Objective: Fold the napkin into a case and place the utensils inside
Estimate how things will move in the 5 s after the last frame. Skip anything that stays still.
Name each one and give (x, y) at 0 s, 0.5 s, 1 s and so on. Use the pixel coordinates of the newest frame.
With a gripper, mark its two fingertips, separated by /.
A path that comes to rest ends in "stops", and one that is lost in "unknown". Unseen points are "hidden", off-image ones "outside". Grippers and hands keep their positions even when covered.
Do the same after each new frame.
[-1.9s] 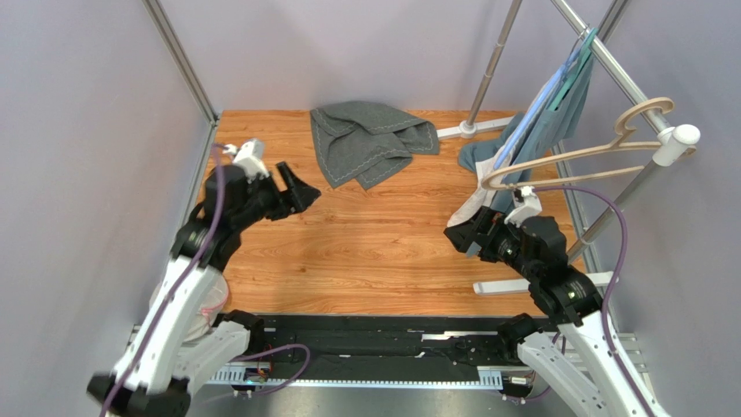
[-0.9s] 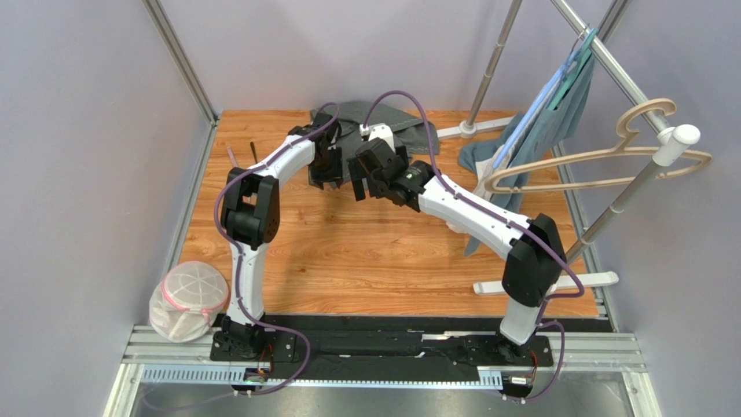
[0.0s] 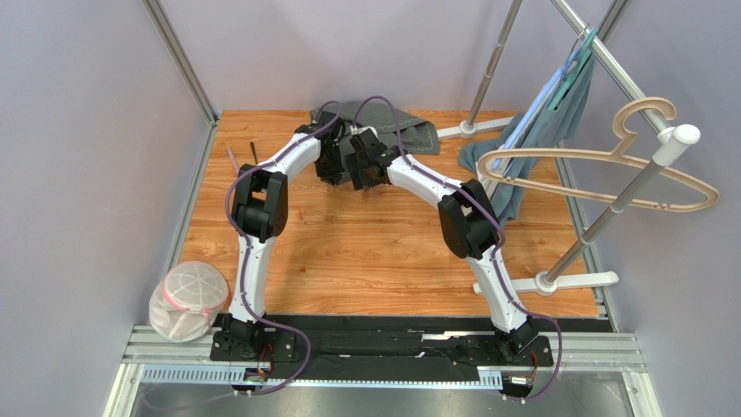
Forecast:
grey cloth napkin: (369, 139) (369, 138) (368, 144) (329, 169) (342, 223) (365, 236) (371, 219) (370, 213) (367, 218) stops
beige clothes hanger: (602, 169) (598, 169) (601, 176) (618, 183) (611, 172) (611, 162) (613, 156) (612, 159) (601, 158) (604, 158) (618, 167)
robot's left gripper: (335, 183)/(339, 183) (339, 182)/(339, 182) (320, 142)/(320, 142) (282, 108)/(282, 108) (186, 159)/(186, 159) (288, 130)/(288, 130) (291, 129)/(307, 123) (315, 208)/(328, 202) (298, 249)/(310, 240) (277, 237)/(293, 225) (265, 263)/(278, 248)
robot's right gripper: (361, 185)/(382, 178) (365, 181)/(370, 180) (403, 188)/(404, 187) (433, 190)/(433, 190) (496, 173)/(496, 173) (452, 138)/(452, 138) (431, 152)/(458, 141) (422, 211)/(449, 204) (397, 257)/(424, 251) (406, 247)/(439, 243) (453, 290)/(464, 294)

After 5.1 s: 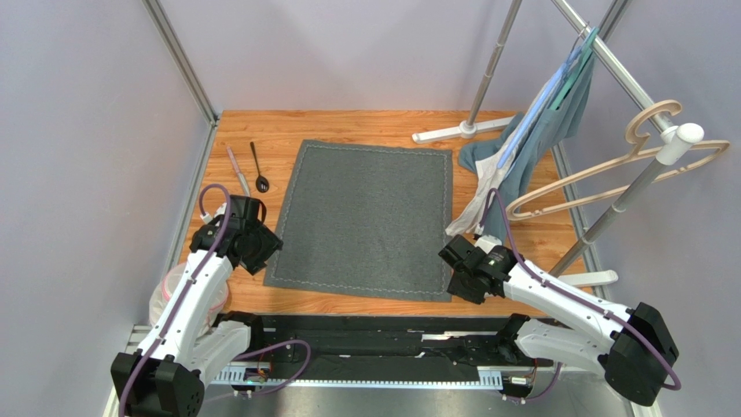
grey cloth napkin: (365, 221) (365, 221) (365, 221) (365, 221) (365, 221) (360, 220) (348, 217) (315, 226) (346, 256) (353, 240) (352, 238)
beige clothes hanger: (621, 169) (617, 169) (597, 169) (602, 176) (598, 181) (608, 187) (605, 179) (611, 158) stops
robot's left gripper: (265, 263)/(278, 248) (263, 267)/(278, 249) (261, 272)/(277, 254) (261, 288)/(276, 272) (263, 290)/(273, 279) (271, 280)/(271, 280) (250, 228)/(250, 228) (174, 201)/(174, 201) (236, 143)/(236, 143) (285, 145)/(285, 145) (275, 157)/(275, 157)
robot's right gripper: (454, 292)/(464, 296) (440, 294)/(454, 299) (443, 296)/(449, 298) (437, 286)/(438, 286) (434, 283)/(434, 283) (436, 282)/(436, 282) (436, 250)/(436, 250) (475, 209)/(475, 209) (443, 167)/(443, 166) (436, 163)/(437, 163) (429, 197)/(429, 197)

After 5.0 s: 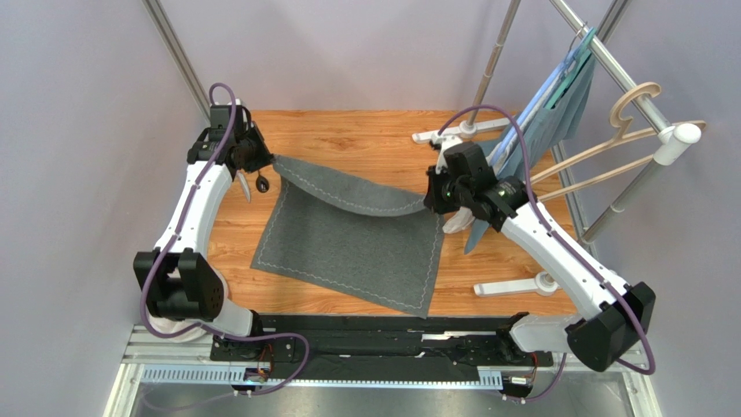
grey cloth napkin: (352, 237) (345, 249) (344, 251) (344, 252) (344, 253) (344, 252) (345, 240) (347, 234) (347, 237) stops
beige clothes hanger: (609, 155) (593, 155) (595, 158) (593, 164) (593, 161) (592, 157) (591, 153) stops
robot's left gripper: (273, 160)/(273, 160) (261, 216)/(261, 216) (261, 240)/(261, 240) (262, 242)/(262, 242) (259, 244)/(259, 244) (260, 245)/(260, 245) (268, 243)/(268, 243) (264, 239)/(264, 239) (262, 247)/(262, 247) (263, 253)/(263, 253) (263, 255)/(263, 255)
robot's right gripper: (426, 203)/(426, 203) (424, 266)/(424, 266) (417, 290)/(418, 290) (419, 297)/(419, 297) (418, 305)/(419, 305) (419, 308)/(419, 308) (420, 278)/(420, 278) (427, 272)/(427, 272) (426, 280)/(427, 280) (427, 290)/(427, 290) (427, 294)/(427, 294)

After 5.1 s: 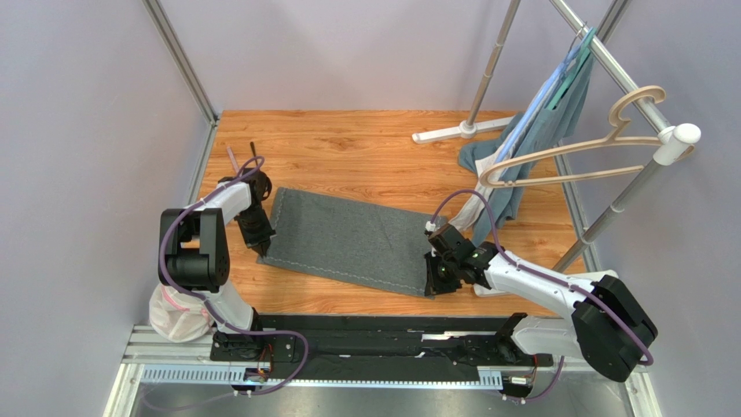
robot's left gripper: (263, 255)/(263, 255) (254, 256)/(266, 251) (279, 230)/(280, 229) (282, 242)/(283, 242) (297, 217)/(297, 217) (293, 199)/(293, 199) (283, 192)/(283, 192) (276, 200)/(276, 200) (303, 197)/(305, 196) (343, 225)/(343, 225) (346, 226)/(347, 226)
robot's right gripper: (427, 294)/(427, 294) (423, 295)/(432, 294) (421, 266)/(436, 264) (437, 284)/(444, 284) (431, 288)/(433, 288) (414, 238)/(418, 237) (422, 215)/(426, 215) (432, 211)/(436, 210) (424, 216)/(446, 215) (426, 238)/(441, 240) (426, 234)/(428, 234)

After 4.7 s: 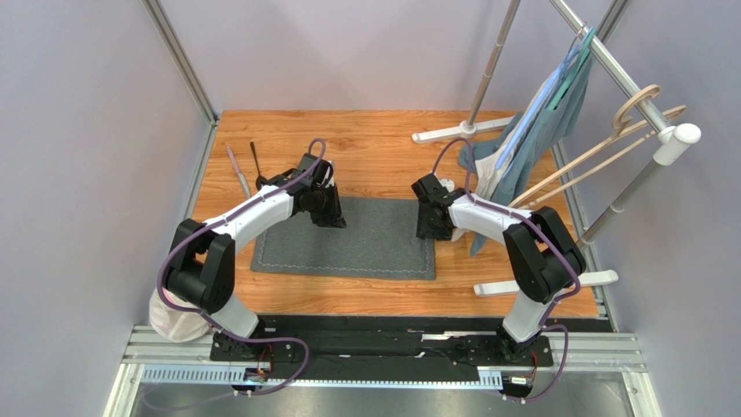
grey cloth napkin: (345, 236) (345, 235) (361, 235) (368, 234) (370, 234) (352, 239) (350, 239) (348, 239) (346, 239) stops
robot's left gripper: (344, 226)/(345, 225) (349, 230)/(350, 230) (371, 240)/(371, 239) (395, 235)/(396, 235) (350, 235)/(351, 235) (343, 243)/(344, 243) (318, 245)/(319, 245) (318, 250)/(318, 250) (310, 246)/(310, 246) stops
robot's right gripper: (423, 238)/(437, 239) (427, 232)/(427, 232) (437, 222)/(437, 222) (419, 212)/(419, 212) (408, 213)/(408, 213) (367, 217)/(367, 216) (358, 219)/(358, 219) (343, 224)/(343, 224) (338, 226)/(338, 226) (322, 225)/(322, 225) (320, 225)/(320, 225)

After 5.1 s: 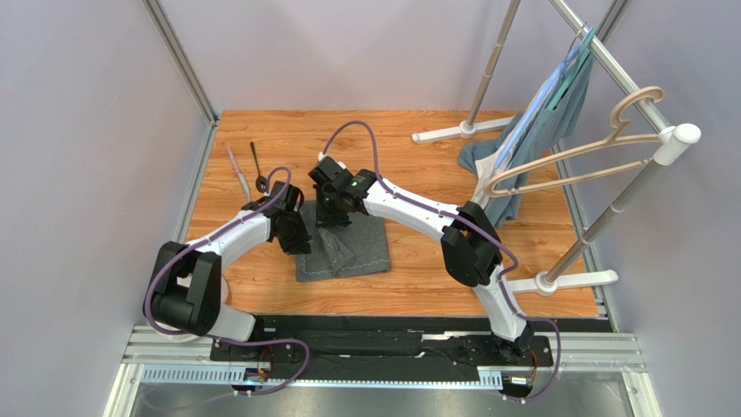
robot's left gripper: (309, 251)/(309, 251) (309, 250)/(309, 250) (306, 250)/(306, 250) (305, 251)/(305, 251) (303, 251)/(303, 251) (295, 250)/(295, 250) (306, 244)/(308, 244) (335, 221)/(341, 223) (337, 225)/(347, 229) (332, 226)/(341, 229) (305, 210)/(305, 210)
robot's right gripper: (319, 225)/(320, 225) (318, 227)/(319, 227) (316, 227)/(317, 227) (314, 227)/(315, 227) (310, 229)/(311, 229) (304, 234)/(313, 234) (320, 229)/(339, 227) (367, 238)/(378, 238) (379, 235)/(389, 235) (384, 239)/(394, 240) (379, 241)/(388, 242)

